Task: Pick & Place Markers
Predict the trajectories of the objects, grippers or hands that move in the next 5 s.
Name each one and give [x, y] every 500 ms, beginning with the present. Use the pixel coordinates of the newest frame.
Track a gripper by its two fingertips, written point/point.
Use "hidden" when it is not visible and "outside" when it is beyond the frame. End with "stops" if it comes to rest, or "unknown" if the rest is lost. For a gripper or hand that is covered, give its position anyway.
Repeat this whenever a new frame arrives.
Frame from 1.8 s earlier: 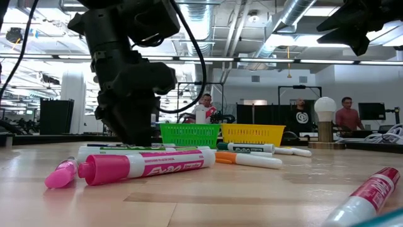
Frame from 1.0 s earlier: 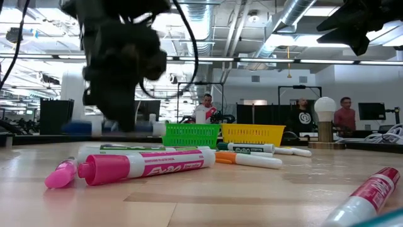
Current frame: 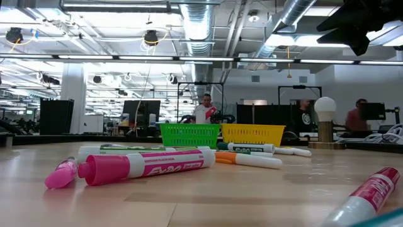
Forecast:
blue Expo marker: hidden [189, 47] [182, 74] [185, 94] [193, 108] [194, 114] [191, 128] hidden hidden hidden hidden
robot's left gripper: outside [214, 40]/[216, 31] [186, 85]/[188, 83] [185, 94]/[185, 95] [197, 110]/[196, 112] [198, 112]/[197, 113] [193, 124]/[193, 125] [194, 124]/[192, 126] [206, 56]/[206, 54] [248, 38]/[246, 36] [247, 114]/[245, 115]

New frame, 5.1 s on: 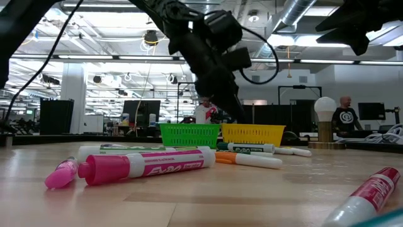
dark green Expo marker: [246, 148] [246, 148] [240, 147] [236, 148] [230, 86] [224, 23] hidden [194, 23] [184, 107] [191, 115] [191, 126]
robot's left gripper: [245, 119]/[244, 120] [246, 128]/[244, 130] [244, 147]/[242, 151] [229, 159]/[227, 159] [230, 122]/[229, 122] [215, 2]/outside outside [199, 53]/[200, 51] [185, 109]/[186, 109] [194, 115]/[194, 115] [193, 127]/[193, 127]

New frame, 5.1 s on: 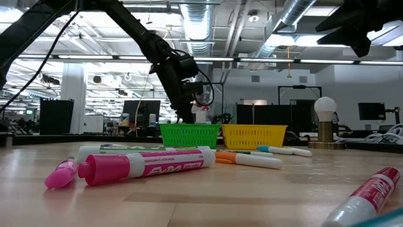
robot's left gripper: [193, 127]/[193, 127] [193, 125]/[194, 126] [198, 56]/[202, 50] outside [139, 44]/[140, 17] [137, 135]/[135, 121] [146, 139]/[149, 130] [155, 142]/[162, 134] [155, 152]/[163, 147] [148, 155]/[154, 152] [149, 170]/[155, 171]

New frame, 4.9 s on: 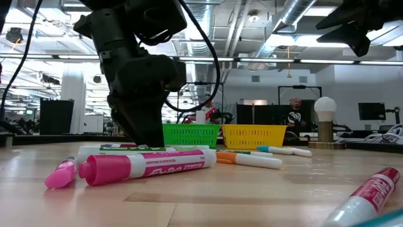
red Expo marker: [164, 150] [163, 150] [161, 101] hidden hidden hidden [182, 70] [191, 84] [192, 115] [187, 124] [181, 127]
robot's left gripper: [148, 167]/[154, 168] [149, 167]/[151, 168] [164, 72]/[165, 66] outside outside [177, 31]/[179, 24] [180, 69]/[181, 69] [194, 90]/[194, 91] [189, 122]/[189, 123] [189, 130]/[189, 131] [189, 128]/[188, 131]

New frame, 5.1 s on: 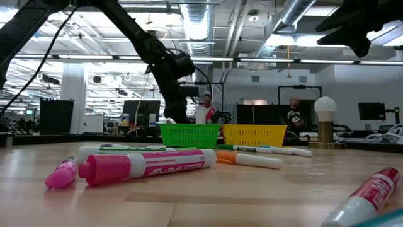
pink Expo marker: [147, 165] [147, 165] [147, 165] [147, 165] [147, 165] [147, 165] [147, 165] [148, 165] [144, 164] [140, 163] [138, 162]
lime green Expo marker: [138, 153] [138, 153] [138, 153] [138, 153] [138, 153] [138, 153] [138, 153] [137, 153] [134, 151] [133, 150] [131, 149]
robot's left gripper: [187, 125]/[187, 128] [190, 52]/[194, 50] outside outside outside [221, 109]/[253, 76] [185, 131]/[215, 108] [165, 157]/[194, 142] [165, 162]/[193, 148] [167, 161]/[194, 148] [149, 175]/[175, 165]

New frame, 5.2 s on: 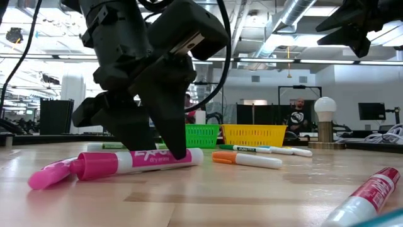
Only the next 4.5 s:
pink Expo marker: [137, 162] [139, 161] hidden hidden hidden [175, 4] [160, 95] [182, 85] [191, 105] [193, 117]
robot's left gripper: [146, 179]/[167, 171] [153, 178]/[161, 176] [173, 52]/[180, 41] outside outside [193, 16]/[197, 8] [167, 96]/[167, 96] [190, 83]/[189, 85] [195, 105]/[194, 107] [200, 117]/[199, 119]

